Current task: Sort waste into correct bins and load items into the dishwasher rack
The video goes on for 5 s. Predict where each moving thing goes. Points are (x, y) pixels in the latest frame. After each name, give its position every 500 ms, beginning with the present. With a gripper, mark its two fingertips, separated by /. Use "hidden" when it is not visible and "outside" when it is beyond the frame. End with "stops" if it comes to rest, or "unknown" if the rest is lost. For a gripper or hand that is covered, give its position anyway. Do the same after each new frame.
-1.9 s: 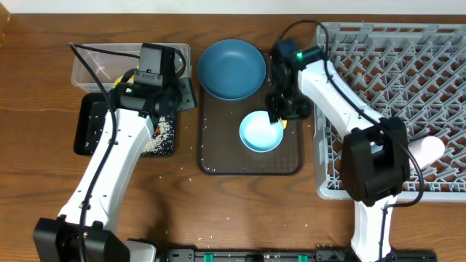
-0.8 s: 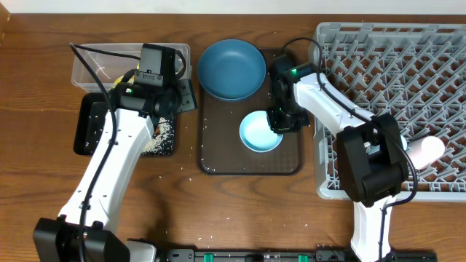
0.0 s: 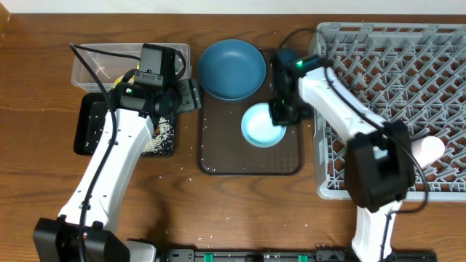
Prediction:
small light blue bowl: (264, 124) (344, 49) (405, 13) (383, 33) (376, 45) (374, 46) (372, 47) (368, 51) (353, 68) hidden hidden
robot's right gripper: (283, 124)/(283, 124) (381, 52)/(381, 52) (419, 14)/(419, 14) (395, 32)/(395, 32) (389, 44)/(389, 44) (384, 45)/(384, 45) (382, 45)/(382, 45) (368, 49)/(372, 48) (341, 52)/(352, 47) (327, 55)/(346, 49) (292, 37)/(321, 30)

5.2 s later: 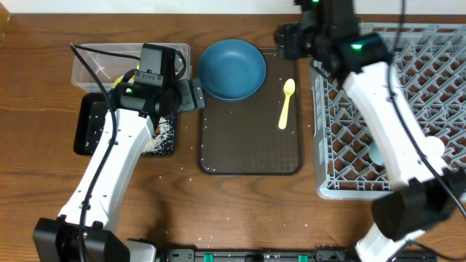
dark blue plate: (232, 69) (232, 69) (258, 53) (284, 37) (310, 20) hidden (453, 58) (443, 59) (438, 60) (435, 53) (433, 52)
robot's right gripper: (273, 37)/(298, 34) (256, 67)/(272, 71) (262, 80)/(267, 82) (270, 74)/(270, 74) (371, 19)/(371, 19) outside outside outside outside (441, 36)/(451, 29) (423, 44)/(456, 28)

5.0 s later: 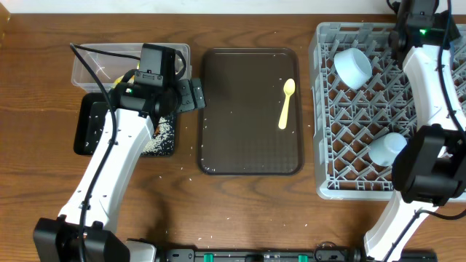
yellow spoon: (287, 103) (287, 103) (287, 103) (287, 103) (287, 103) (287, 103) (286, 103) (283, 102) (288, 97) (332, 87) (346, 96)
robot's right gripper: (423, 44)/(456, 28) (416, 27)/(462, 15) (355, 15)/(393, 6) (262, 52)/(286, 53) (276, 87)/(294, 89) (279, 103)/(292, 104) (283, 104)/(289, 105) (283, 104)/(284, 104) (281, 96)/(282, 96) (334, 86)/(335, 86) (344, 96)/(347, 96)

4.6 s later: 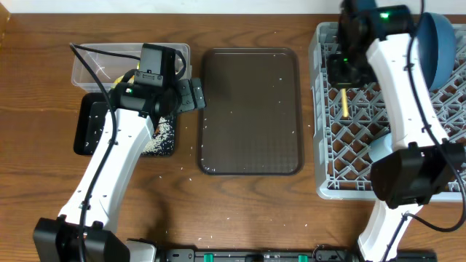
yellow spoon: (342, 87) (347, 98) (351, 109) stops
robot's left gripper: (166, 101)/(200, 93) (166, 101)/(200, 93) (166, 101)/(200, 93) (166, 101)/(200, 93) (166, 101)/(200, 93) (166, 101)/(200, 93) (166, 101)/(200, 93) (166, 101)/(200, 93) (166, 101)/(200, 93) (164, 102)/(199, 95) (129, 105)/(169, 105)
robot's right gripper: (343, 86)/(344, 86) (341, 100)/(346, 99) (339, 99)/(344, 99) (338, 69)/(371, 67) (377, 105)/(436, 100) (401, 71)/(464, 70) (354, 126)/(399, 122) (342, 150)/(382, 146) stops

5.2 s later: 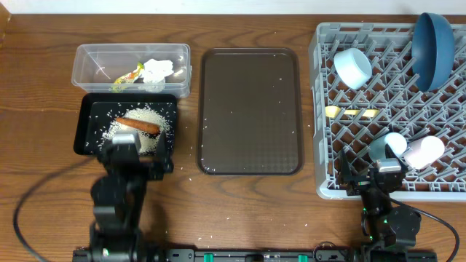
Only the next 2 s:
robot's left gripper: (125, 134)/(164, 133) (129, 151)/(167, 150) stops

